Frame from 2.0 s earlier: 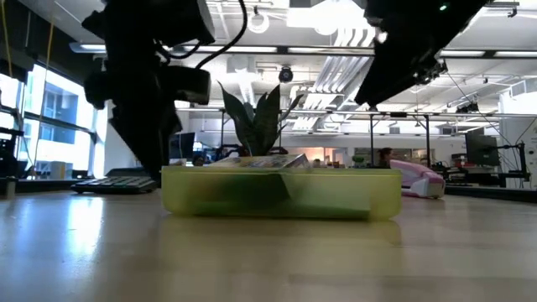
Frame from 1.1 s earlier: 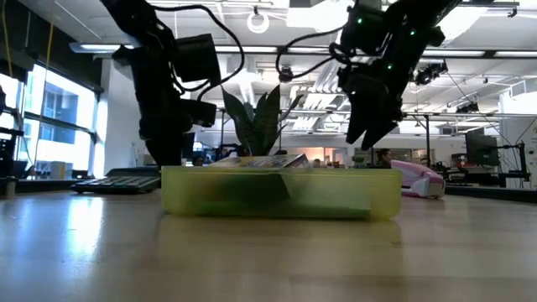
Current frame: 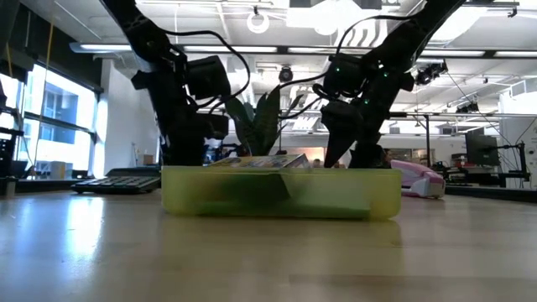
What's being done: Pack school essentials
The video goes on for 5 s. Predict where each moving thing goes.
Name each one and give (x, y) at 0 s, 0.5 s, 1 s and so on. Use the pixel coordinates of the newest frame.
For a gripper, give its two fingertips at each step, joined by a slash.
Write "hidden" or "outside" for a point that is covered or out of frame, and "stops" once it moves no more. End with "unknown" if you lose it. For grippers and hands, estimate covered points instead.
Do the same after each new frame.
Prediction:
translucent yellow pencil case: (281, 191) (281, 191) (281, 191) (283, 192) (287, 192) (310, 190) (327, 185) (334, 182) (341, 182) (352, 184) (365, 188)
crayon box: (254, 178) (254, 178) (254, 178) (256, 178) (259, 178) (286, 177) (312, 175) (326, 174) (339, 175) (356, 177) (375, 180)
robot's left gripper: (198, 200)/(201, 200) (207, 198)/(211, 197) (209, 197)/(213, 197) (209, 197)/(212, 197) (212, 196)/(216, 195) (215, 198)/(215, 196) (200, 203)/(198, 202) (206, 200)/(204, 201) (212, 187)/(209, 191) (213, 183)/(209, 190) (231, 160)/(226, 167)
robot's right gripper: (327, 169)/(345, 184) (328, 161)/(346, 175) (347, 120)/(360, 145) (372, 177)/(390, 187) (367, 186)/(381, 193) (377, 191)/(384, 193) (389, 195)/(391, 194) (391, 195)/(392, 194) (396, 196)/(397, 195) (404, 197)/(405, 195) (417, 199)/(418, 196)

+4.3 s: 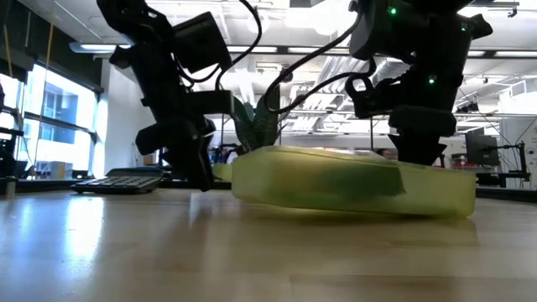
translucent yellow pencil case: (347, 182) (360, 186) (373, 190) (384, 194) (384, 194) (384, 195) (385, 194) (388, 189) (392, 184) (395, 179) (396, 174)
crayon box: (348, 176) (368, 179) (387, 182) (403, 185) (402, 185) (401, 185) (400, 185) (396, 185) (393, 185) (393, 185) (405, 186)
robot's left gripper: (213, 184)/(209, 190) (223, 172)/(219, 179) (236, 148)/(230, 155) (247, 130)/(239, 137) (229, 157)/(220, 159) (222, 203)/(219, 204) (242, 203)/(243, 206) (251, 194)/(251, 198) (260, 183)/(260, 187) (273, 152)/(273, 159) (293, 138)/(290, 145)
robot's right gripper: (400, 196)/(401, 195) (412, 198)/(412, 196) (413, 197)/(415, 194) (409, 196)/(411, 194) (408, 196)/(410, 194) (407, 195)/(409, 193) (407, 196)/(409, 193) (408, 196)/(410, 193) (413, 196)/(415, 194) (419, 195)/(422, 193) (412, 193)/(415, 190)

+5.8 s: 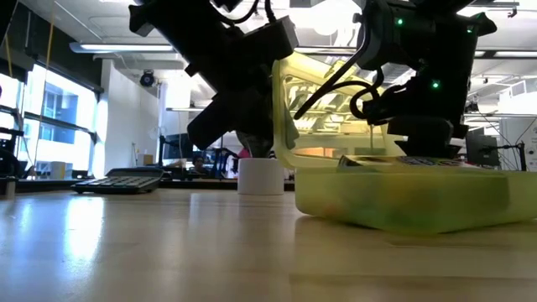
translucent yellow pencil case: (399, 166) (401, 166) (404, 166) (406, 165) (407, 159) (409, 157) (410, 156) (415, 154) (422, 157) (429, 167) (430, 175)
crayon box: (425, 187) (430, 187) (435, 186) stops
robot's left gripper: (297, 138)/(295, 145) (297, 138)/(294, 146) (296, 137)/(293, 145) (299, 135)/(296, 143) (311, 119)/(308, 128) (315, 113)/(312, 122) (314, 113)/(311, 122) (312, 114)/(309, 122) (316, 108)/(317, 114) (360, 66)/(362, 61) (376, 111)/(380, 109)
robot's right gripper: (416, 199)/(423, 195) (424, 198)/(432, 192) (419, 164)/(428, 164) (428, 126)/(435, 133) (400, 34)/(402, 55) (363, 46)/(370, 61) (367, 66)/(374, 80) (393, 60)/(397, 78) (433, 82)/(436, 98) (453, 125)/(455, 134) (457, 126)/(458, 135)

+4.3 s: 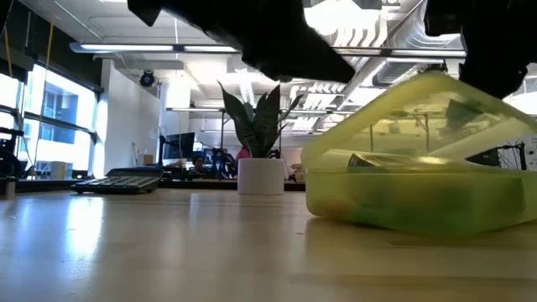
translucent yellow pencil case: (429, 164) (430, 172) (431, 180) (435, 186) (437, 185) (432, 185) (417, 185) stops
crayon box: (440, 187) (439, 188) (438, 188) (432, 189) (410, 189) (388, 190) (372, 190) stops
robot's left gripper: (349, 82)/(352, 81) (366, 79)/(369, 74) (363, 135)/(366, 134) (341, 160)/(343, 161) (332, 165)/(334, 168) (321, 155)/(323, 157) (309, 149)/(311, 151) (304, 102)/(306, 101) (266, 19)/(266, 14) (214, 61)/(213, 56) (174, 39)/(172, 35)
robot's right gripper: (445, 116)/(447, 126) (456, 126)/(458, 135) (457, 126)/(459, 135) (455, 125)/(460, 135) (485, 163)/(487, 163) (464, 169)/(475, 171) (437, 162)/(451, 165) (424, 94)/(428, 106) outside/(416, 8) (446, 29)/(429, 47) (459, 15)/(433, 35)

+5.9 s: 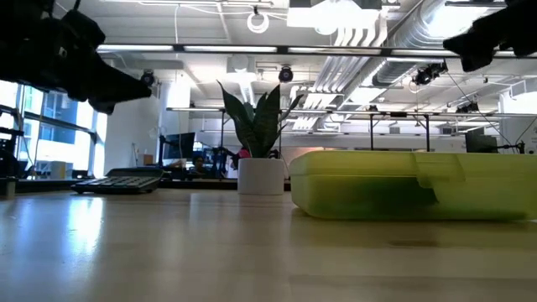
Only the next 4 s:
robot's left gripper: (150, 93)/(148, 90) (143, 69)/(143, 65) (139, 67)/(137, 63) stops
robot's right gripper: (471, 30)/(445, 47) outside (484, 18)/(452, 36) (479, 33)/(448, 53) stops

